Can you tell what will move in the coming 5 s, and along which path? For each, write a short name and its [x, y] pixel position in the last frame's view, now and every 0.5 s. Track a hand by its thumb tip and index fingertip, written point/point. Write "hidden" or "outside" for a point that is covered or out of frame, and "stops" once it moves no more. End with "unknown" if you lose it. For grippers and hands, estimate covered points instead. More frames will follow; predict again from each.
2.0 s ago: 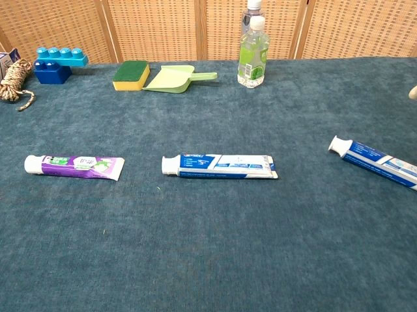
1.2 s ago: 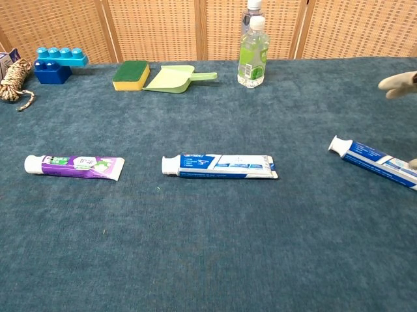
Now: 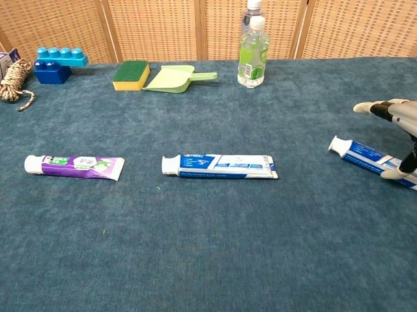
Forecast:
blue and white toothpaste tube: [383, 164] [389, 157] [390, 156] [391, 156] [391, 156] [391, 156] [390, 155] [384, 152] [379, 146] [376, 138] [377, 130]
right robot hand: [382, 175]/[355, 109] [402, 163]/[372, 97] [404, 167]/[375, 109] [407, 168]/[385, 127] [416, 169]/[403, 140] [416, 169]/[407, 146] [414, 168]/[403, 146] [406, 161]/[401, 142] [399, 157]/[399, 139] [394, 151]/[397, 132] [398, 146]/[400, 123]

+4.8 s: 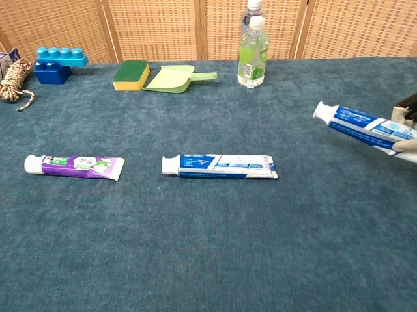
blue and white toothpaste tube: [377, 132] [379, 126] [371, 140] [348, 148] [322, 146] [299, 148] [284, 150] [275, 148] [272, 145] [274, 142] [277, 141]
left robot hand: outside outside [0, 78]/[33, 42] [72, 92]/[116, 62] [121, 108]/[166, 76] [153, 116]/[198, 83] [165, 122]/[211, 89] [169, 126]/[215, 96] [177, 122]/[218, 99] [177, 119]/[214, 98] [178, 112]/[214, 95]
right robot hand: [394, 147]/[397, 125] [405, 145]/[405, 119] [397, 158]/[397, 127] [368, 165]/[366, 131] [338, 163]/[338, 127] [316, 166]/[316, 129] [302, 168]/[302, 130] [293, 166]/[294, 128] [290, 163]/[291, 124] [292, 161]/[293, 123] [295, 160]/[296, 123]

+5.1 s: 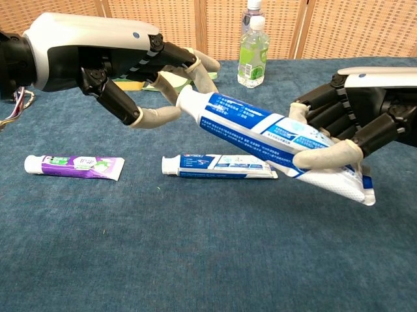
blue and white toothpaste tube: [278, 141] [283, 140] [282, 134] [283, 133] [286, 132] [289, 135] [291, 139] [289, 136] [281, 132] [284, 131] [289, 134]
left robot hand: [178, 111]/[214, 95] [175, 105]/[212, 94] [179, 109]/[214, 89] [179, 99]/[215, 85] [179, 93]/[214, 83] [177, 87]/[216, 85] [173, 83]/[219, 84] [173, 92]/[222, 73] [178, 97]/[227, 61] [178, 90]/[222, 61] [178, 86]/[215, 76]
right robot hand: [295, 160]/[296, 123] [300, 157]/[302, 122] [299, 152]/[301, 118] [300, 152]/[301, 118] [303, 151]/[304, 116] [307, 153]/[306, 118] [309, 156]/[308, 121] [305, 153]/[305, 119] [297, 150]/[298, 116] [301, 150]/[301, 115] [305, 154]/[304, 118]

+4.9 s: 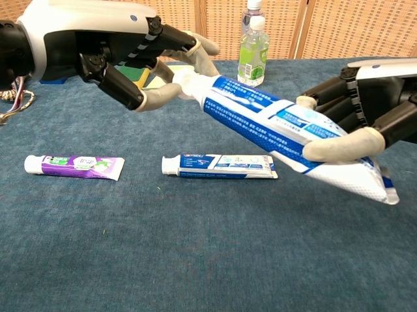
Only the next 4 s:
blue and white toothpaste tube: [288, 132] [292, 141] [289, 153] [316, 138] [362, 109] [379, 115] [367, 136] [359, 149] [355, 155]
left robot hand: [179, 88]/[215, 77] [177, 79]/[214, 71] [174, 78]/[213, 74] [114, 37]/[153, 15] outside outside outside outside outside
right robot hand: [305, 151]/[304, 116] [307, 163]/[303, 122] [305, 171]/[299, 125] [327, 149]/[326, 116] [372, 119]/[377, 96] [393, 126]/[401, 104] [384, 140]/[383, 123] [401, 128]/[397, 88] [416, 117]/[412, 58]

